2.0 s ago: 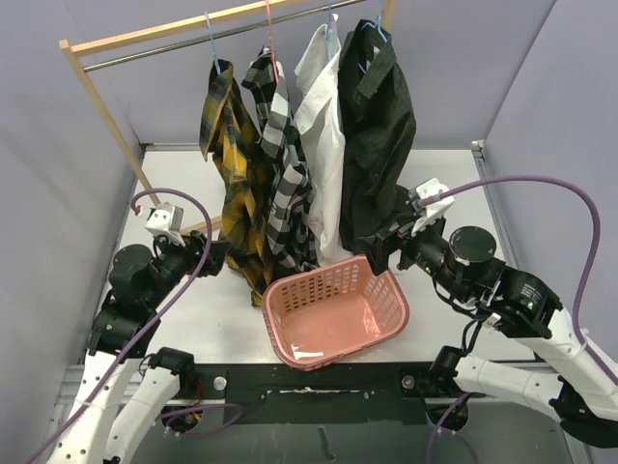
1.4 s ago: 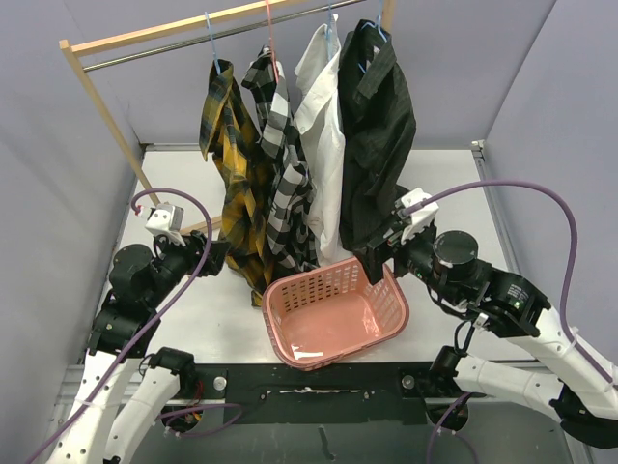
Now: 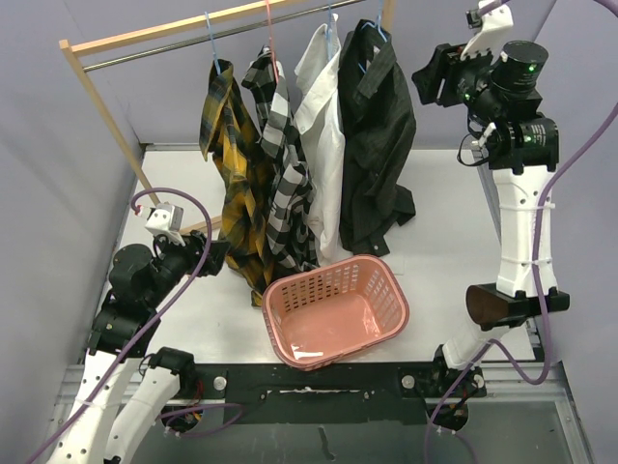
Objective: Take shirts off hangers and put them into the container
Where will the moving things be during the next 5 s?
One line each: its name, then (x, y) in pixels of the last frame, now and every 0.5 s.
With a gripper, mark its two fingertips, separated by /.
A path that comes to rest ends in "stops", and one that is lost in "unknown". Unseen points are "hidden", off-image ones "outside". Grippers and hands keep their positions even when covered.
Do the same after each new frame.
dark pinstriped shirt: (375, 140) (375, 140) (376, 141) (379, 137) (382, 133) (390, 129) (410, 148) (429, 204) (430, 236) (441, 254) (443, 257)
blue wire hanger: (376, 53) (376, 53) (371, 54) (377, 47) (382, 39) (396, 34) (424, 75) (448, 142) (432, 184) (439, 195) (445, 196)
robot's left gripper: (209, 237)/(228, 240) (208, 237)/(228, 240) (208, 236)/(227, 240) (198, 235)/(226, 237) (196, 233)/(225, 236) (197, 232)/(230, 238) (232, 200)/(238, 203) (306, 118)/(328, 148) (355, 123)/(371, 160) (380, 135)/(391, 177) (401, 155)/(407, 195)
robot's right gripper: (415, 73)/(436, 69) (395, 96)/(408, 92) (396, 94)/(396, 94) (402, 81)/(403, 81) (410, 62)/(411, 62) (427, 51)/(428, 51) (465, 113)/(466, 113) (486, 198)/(487, 198) (477, 236)/(478, 235) (495, 258)/(496, 257) (497, 262)/(497, 261)

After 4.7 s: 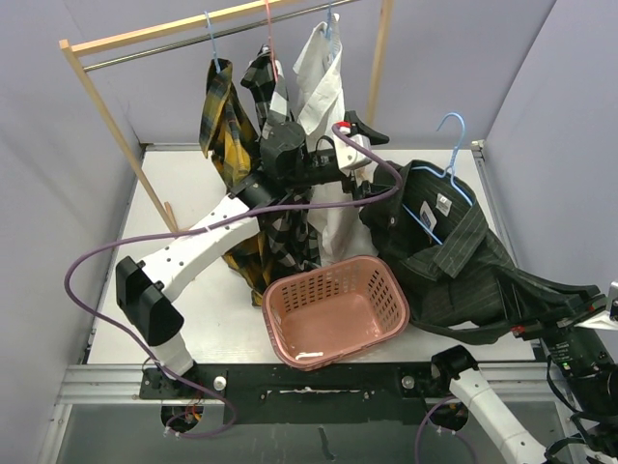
dark pinstriped shirt: (442, 256) (444, 259) (446, 261) (435, 249) (421, 235) (416, 218) (417, 218) (420, 224) (423, 222) (421, 205) (412, 190)
blue wire hanger: (442, 196) (448, 197) (454, 197) (435, 179) (418, 170) (411, 156) (412, 156) (405, 164) (395, 166) (389, 155) (382, 139)
robot's left gripper: (389, 142)/(398, 184) (409, 171)/(413, 197) (412, 165)/(412, 165) (372, 148)/(372, 148) (357, 154)/(357, 154) (347, 143)/(347, 143) (351, 138)/(351, 138) (341, 157)/(341, 157) (326, 139)/(327, 139) (320, 135)/(320, 135) (308, 127)/(308, 127)
robot's right gripper: (496, 258)/(497, 258) (495, 264)/(496, 264) (495, 260)/(520, 259) (489, 243)/(520, 248) (437, 236)/(460, 238) (423, 228)/(444, 228) (420, 216)/(421, 216) (470, 226)/(470, 226) (511, 227)/(511, 227) (533, 171)/(533, 171) (547, 121)/(547, 121)

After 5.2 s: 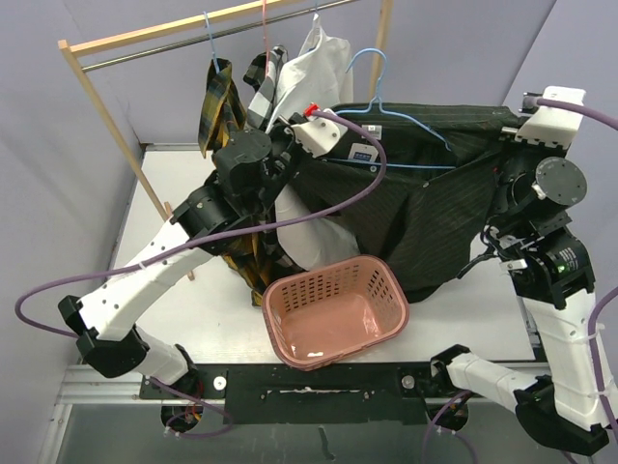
dark pinstriped shirt: (408, 186) (406, 196) (406, 198) (406, 200) (417, 199) (424, 204) (409, 216) (406, 222) stops
blue wire hanger: (379, 131) (374, 140) (380, 144) (386, 147) (388, 146) (387, 146) (392, 153) (402, 162) (407, 166) (404, 164) (402, 162)
robot's left gripper: (300, 122)/(300, 123) (297, 126)/(297, 126) (301, 128)/(301, 129) (308, 133)/(308, 133) (306, 131)/(306, 131) (306, 128)/(306, 128) (311, 133)/(312, 133) (321, 140)/(321, 141) (325, 141)/(325, 142) (325, 141)/(326, 141) (314, 136)/(314, 136)
robot's right gripper: (538, 130)/(538, 130) (504, 182)/(514, 183) (464, 211)/(506, 211) (446, 201)/(473, 204) (501, 201)/(501, 201) (509, 196)/(541, 203) (457, 185)/(487, 183) (463, 179)/(473, 178) (501, 189)/(501, 189) (507, 201)/(507, 201) (476, 208)/(506, 208)

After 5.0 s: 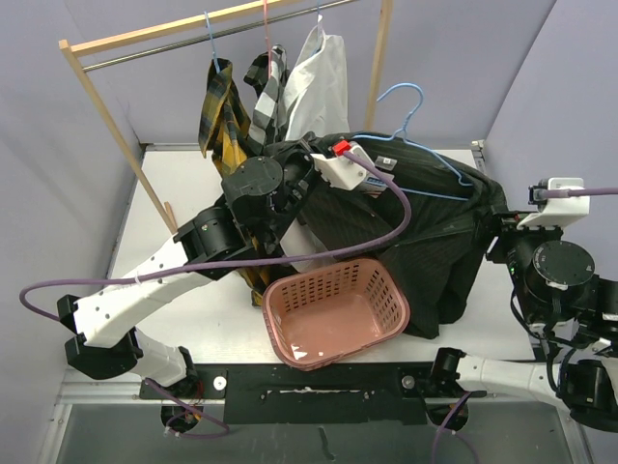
dark pinstriped shirt: (405, 219) (403, 220) (405, 223) (408, 223) (407, 222) (405, 221) (403, 219) (400, 219) (399, 218) (403, 216) (423, 226)
blue wire hanger: (402, 162) (402, 163) (405, 167) (404, 167) (402, 166) (399, 163) (396, 160) (393, 160) (391, 158) (396, 158) (412, 175)
robot's left gripper: (313, 135)/(314, 136) (313, 136)/(313, 136) (318, 139)/(318, 139) (317, 139)/(317, 140) (313, 138)/(314, 138) (311, 137)/(311, 137) (305, 135)/(305, 135) (302, 138)/(302, 138) (301, 138)/(302, 139) (301, 139)/(301, 139) (323, 150)/(323, 150)
robot's right gripper: (475, 208)/(506, 209) (444, 216)/(463, 214) (456, 207)/(456, 207) (526, 226)/(526, 226) (471, 216)/(501, 215) (431, 211)/(461, 204) (459, 206)/(485, 206) (457, 199)/(486, 199) (449, 197)/(479, 196) (478, 189)/(478, 189) (541, 202)/(541, 202)

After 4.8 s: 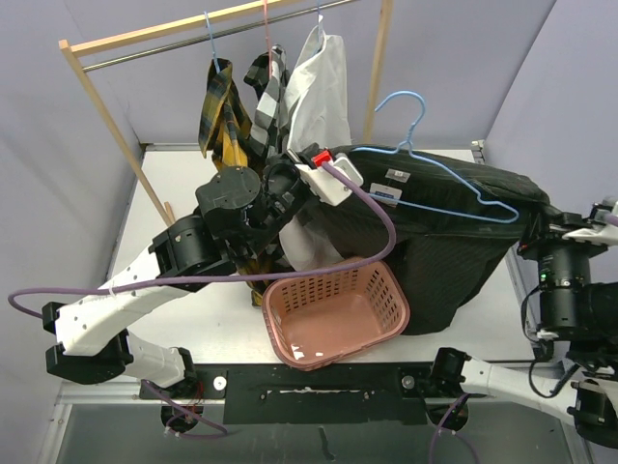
dark pinstriped shirt: (425, 225) (419, 227) (386, 234) (386, 244) (386, 251) (392, 236) (404, 234) (416, 237) (424, 245) stops
blue wire hanger: (413, 176) (410, 172) (406, 160) (403, 189) (403, 210) (447, 181) (484, 186) (508, 197) (490, 197) (439, 162) (407, 135)
robot's left gripper: (315, 145)/(315, 145) (320, 150)/(321, 150) (317, 140)/(317, 140) (330, 170)/(331, 170) (329, 173)/(329, 174) (382, 129)/(382, 130) (426, 131)/(426, 132) (414, 143)/(436, 173) (332, 170)/(357, 195) (272, 169)/(302, 194) (255, 187)/(284, 212)
robot's right gripper: (535, 198)/(535, 198) (526, 215)/(553, 217) (480, 229)/(506, 223) (463, 246)/(486, 233) (460, 248)/(462, 246) (470, 243)/(470, 243) (502, 245)/(502, 245) (517, 251)/(517, 251) (517, 245)/(518, 245) (455, 215)/(456, 214) (416, 192)/(417, 192)

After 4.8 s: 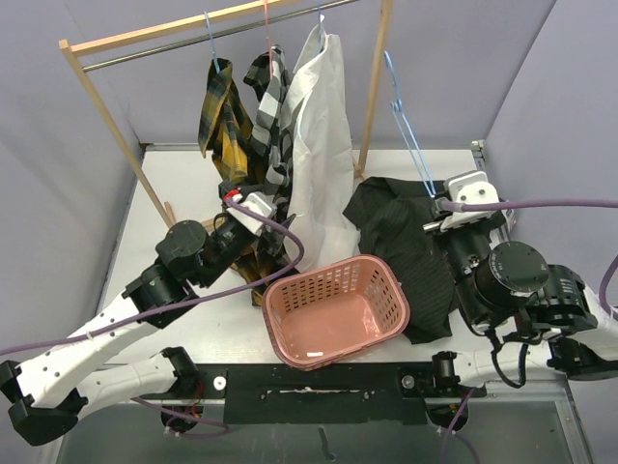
blue wire hanger: (408, 133) (404, 138) (404, 139) (403, 117) (395, 78) (393, 49) (383, 50) (370, 55) stops
robot's left gripper: (265, 187)/(293, 211) (243, 189)/(273, 213) (234, 189)/(266, 211) (233, 189)/(265, 210) (233, 190)/(265, 211) (234, 190)/(265, 211) (236, 191)/(267, 212) (238, 192)/(268, 213) (243, 193)/(273, 214) stops
robot's right gripper: (430, 196)/(430, 196) (386, 166)/(387, 166) (426, 177)/(427, 177) (423, 135)/(424, 135) (422, 98)/(423, 98) (428, 80)/(429, 80) (418, 72)/(419, 72) (397, 113)/(427, 106) (418, 176)/(458, 173) (428, 242)/(461, 253) (414, 249)/(441, 261)

